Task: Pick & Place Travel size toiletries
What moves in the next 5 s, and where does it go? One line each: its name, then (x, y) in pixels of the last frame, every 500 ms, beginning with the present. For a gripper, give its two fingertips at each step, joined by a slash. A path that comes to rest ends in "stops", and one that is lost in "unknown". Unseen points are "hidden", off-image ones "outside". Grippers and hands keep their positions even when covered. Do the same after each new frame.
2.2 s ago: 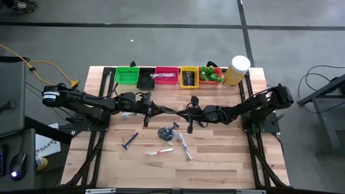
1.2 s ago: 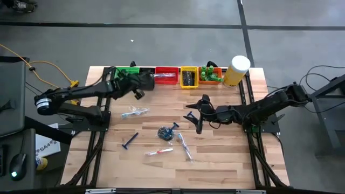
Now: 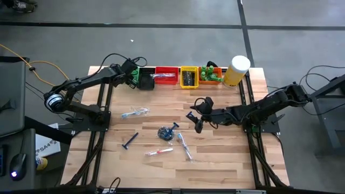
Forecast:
blue disposable razor: (195, 119) (195, 119) (195, 119) (195, 119) (194, 118) (194, 114) (189, 108) (184, 103) (178, 103) (176, 105) (176, 105)
robot's left gripper: (124, 73)/(128, 77) (133, 73)/(137, 77) (140, 80)/(144, 85) (141, 84)/(145, 89) (141, 84)/(145, 89) (142, 84)/(145, 89) (153, 95)/(155, 101) (155, 101)/(155, 107) (164, 102)/(164, 111) (177, 103)/(176, 113) (180, 104)/(179, 112)
robot's right gripper: (186, 115)/(190, 107) (192, 117)/(197, 110) (190, 119)/(194, 112) (192, 119)/(195, 115) (192, 118)/(193, 117) (191, 116)/(192, 116) (190, 104)/(190, 103) (179, 104)/(179, 103) (172, 105)/(172, 104) stops

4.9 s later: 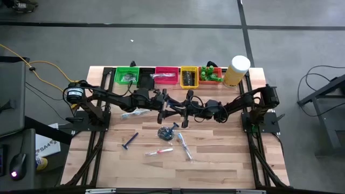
blue disposable razor: (176, 105) (175, 105) (175, 105) hidden hidden hidden hidden hidden (147, 81) stops
robot's left gripper: (180, 104)/(179, 113) (179, 108)/(179, 109) (179, 108)/(179, 109) (172, 93)/(173, 94) (149, 81)/(150, 82) (143, 79)/(143, 80) (142, 82)/(144, 83) (142, 84)/(144, 85) (151, 97)/(152, 99) (164, 112)/(165, 114) (171, 118)/(172, 120)
robot's right gripper: (170, 106)/(170, 105) (170, 105)/(170, 105) (170, 107)/(172, 100) (177, 107)/(181, 99) (179, 109)/(184, 101) (179, 109)/(184, 101) (179, 109)/(184, 101) (180, 110)/(184, 102) (181, 117)/(184, 109) (186, 115)/(190, 107) (193, 115)/(197, 107)

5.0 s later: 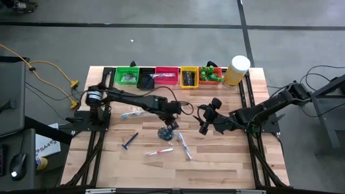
blue disposable razor: (171, 129) (171, 129) (171, 129) hidden hidden hidden hidden hidden hidden hidden (146, 80)
robot's left gripper: (171, 118)/(172, 120) (169, 119)/(173, 124) (169, 125)/(173, 130) (167, 127)/(169, 130) (164, 121)/(165, 121) (146, 93)/(147, 94) (141, 82)/(142, 83) (144, 77)/(145, 78) (144, 79)/(146, 80) (141, 86)/(143, 87) (135, 113)/(137, 114)

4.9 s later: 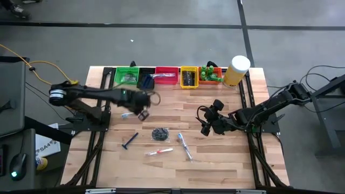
robot's left gripper: (138, 107)/(140, 108) (131, 129)/(132, 131) (126, 139)/(130, 142) (125, 141)/(130, 144) (126, 143)/(129, 145) (128, 145)/(129, 145) (129, 125)/(129, 126) (140, 91)/(141, 91) (142, 79)/(143, 79) (142, 79)/(144, 80) (138, 85)/(141, 87)

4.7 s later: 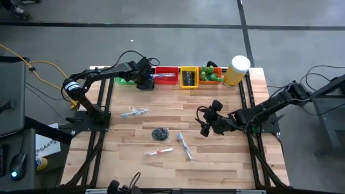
wrapped blue and white toothbrush: (135, 113) (135, 113) hidden hidden (135, 113) (135, 113) (135, 114) (135, 115) hidden (165, 75) (165, 76)
small clear plastic packet: (139, 110) (139, 110) hidden hidden hidden hidden hidden hidden hidden (167, 74) (167, 74)
robot's left gripper: (141, 80)/(144, 81) (136, 94)/(138, 97) (129, 112)/(130, 116) (129, 114)/(130, 117) (133, 112)/(134, 116) (135, 111)/(137, 116) (134, 114)/(135, 117) (140, 112)/(140, 112) (157, 86)/(157, 87) (165, 73)/(165, 74) (167, 73)/(167, 73)

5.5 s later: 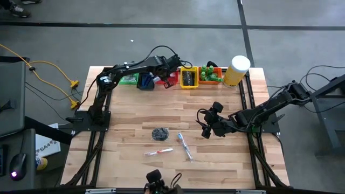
small clear plastic packet: (168, 75) (168, 76) (169, 74) hidden hidden (157, 100) stops
robot's left gripper: (164, 74)/(164, 75) (162, 75)/(163, 77) (162, 72)/(163, 75) (160, 72)/(163, 77) (147, 87)/(150, 93) (126, 107)/(130, 112) (130, 110)/(134, 115) (137, 114)/(140, 120) (139, 113)/(141, 118) stops
robot's right gripper: (196, 120)/(200, 112) (196, 120)/(200, 112) (196, 120)/(200, 112) (197, 120)/(201, 112) (199, 124)/(202, 117) (198, 125)/(202, 117) (192, 131)/(195, 123) (190, 134)/(192, 128) (182, 137)/(185, 132) (181, 140)/(185, 136) (182, 143)/(186, 139)

